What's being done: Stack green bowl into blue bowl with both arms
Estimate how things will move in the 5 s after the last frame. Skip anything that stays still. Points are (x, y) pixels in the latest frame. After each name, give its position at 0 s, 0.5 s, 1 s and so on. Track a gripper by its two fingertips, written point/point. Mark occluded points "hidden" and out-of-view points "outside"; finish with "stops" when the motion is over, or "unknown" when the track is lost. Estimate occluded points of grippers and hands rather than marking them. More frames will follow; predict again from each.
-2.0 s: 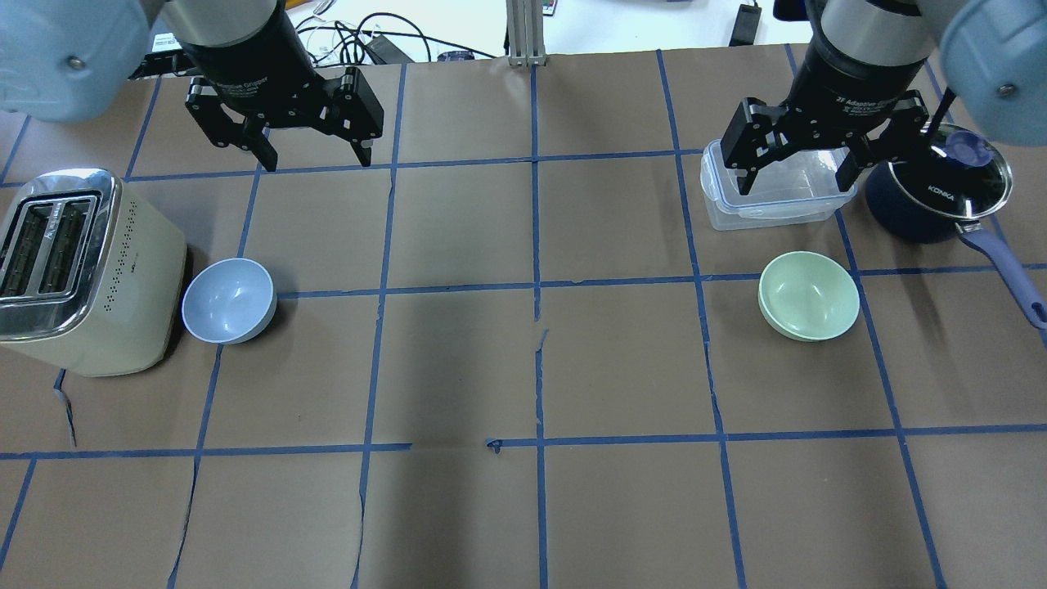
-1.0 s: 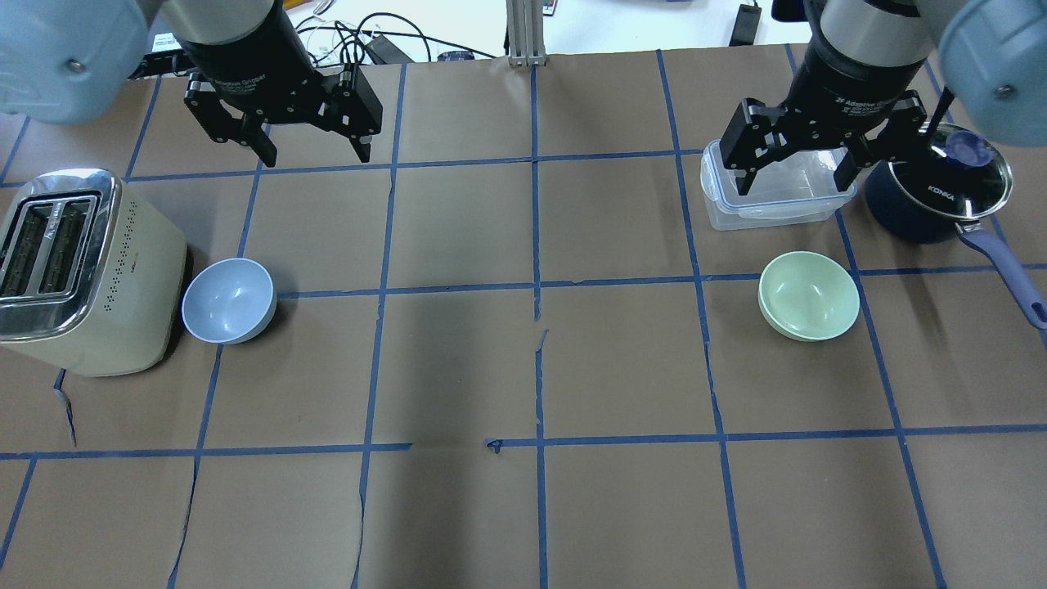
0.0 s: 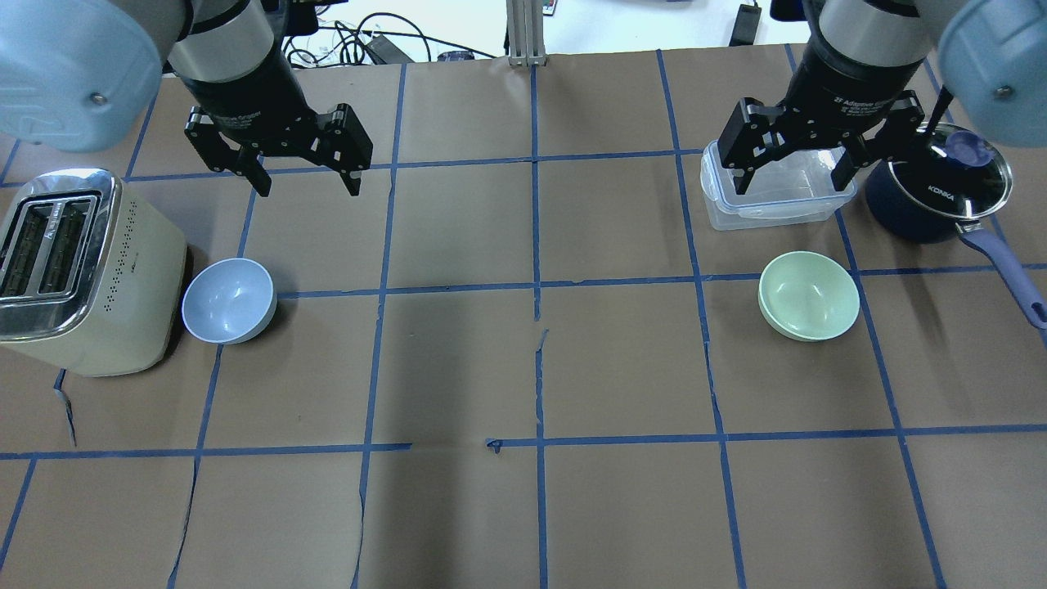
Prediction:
blue bowl: (229, 301) (229, 301) (229, 301) (228, 301) (225, 301) (269, 278) (356, 239) (456, 244) (522, 271) (539, 277) (545, 275)
robot's left gripper: (266, 191)/(348, 192) (231, 237)/(299, 242) (223, 282)/(281, 285) (245, 298)/(286, 300) (270, 300)/(274, 300) (296, 271)/(299, 271) (387, 223)/(390, 223) (499, 229)/(502, 228) (572, 268)/(575, 267) (550, 267)/(584, 265) (487, 211)/(551, 201)
robot's right gripper: (741, 187)/(831, 184) (740, 187)/(830, 184) (740, 187)/(829, 185) (740, 188)/(829, 185) (740, 188)/(829, 185) (740, 195)/(829, 193) (746, 205)/(833, 202) (742, 205)/(820, 201) (756, 242)/(823, 242) (745, 265)/(807, 266) (743, 270)/(804, 270)

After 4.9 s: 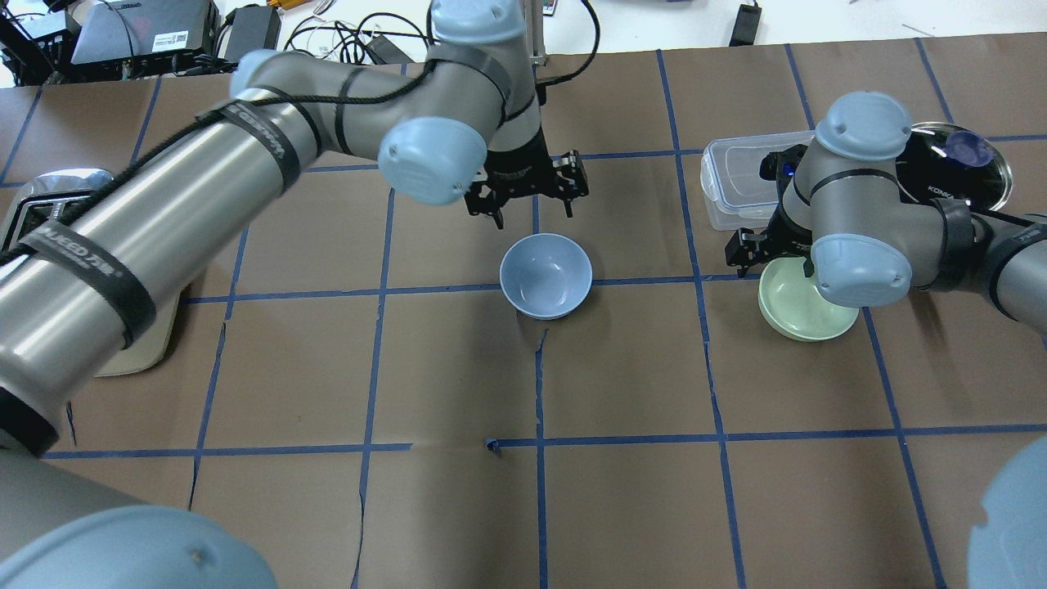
green bowl: (808, 296) (808, 296) (816, 283) (821, 272) (771, 245) (710, 214) (639, 227) (585, 246) (570, 257) (557, 264) (545, 270)
robot's left gripper: (505, 223)/(568, 214) (423, 156)/(499, 140) (359, 196)/(444, 187) (292, 176)/(375, 169) (260, 169)/(342, 157) (246, 181)/(330, 172) stops
robot's right gripper: (743, 269)/(804, 269) (741, 276)/(800, 276) (762, 280)/(774, 280) (770, 269)/(773, 269) (769, 246)/(773, 246) (671, 207)/(674, 207) (569, 224)/(573, 223) (534, 245)/(537, 245) (521, 254)/(524, 254) (511, 262)/(514, 262) (486, 241)/(521, 241)

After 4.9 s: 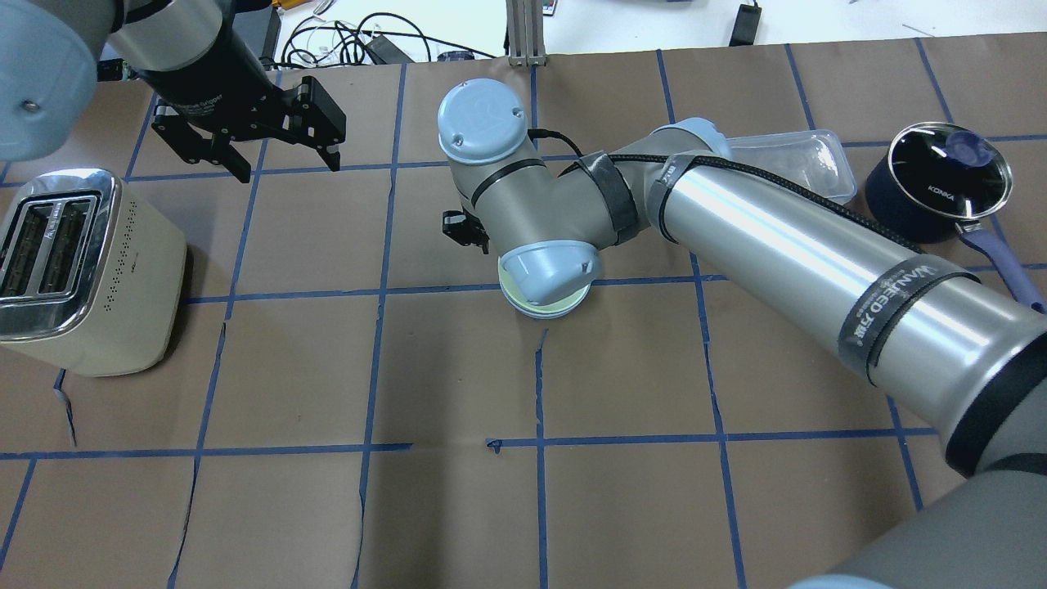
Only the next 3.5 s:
robot's right gripper: (492, 245)/(516, 245) (509, 203)/(572, 206) (594, 180)/(664, 191) (645, 197)/(724, 203) (688, 205)/(770, 207) (713, 197)/(798, 196) (734, 193)/(822, 191) (749, 185)/(840, 186)

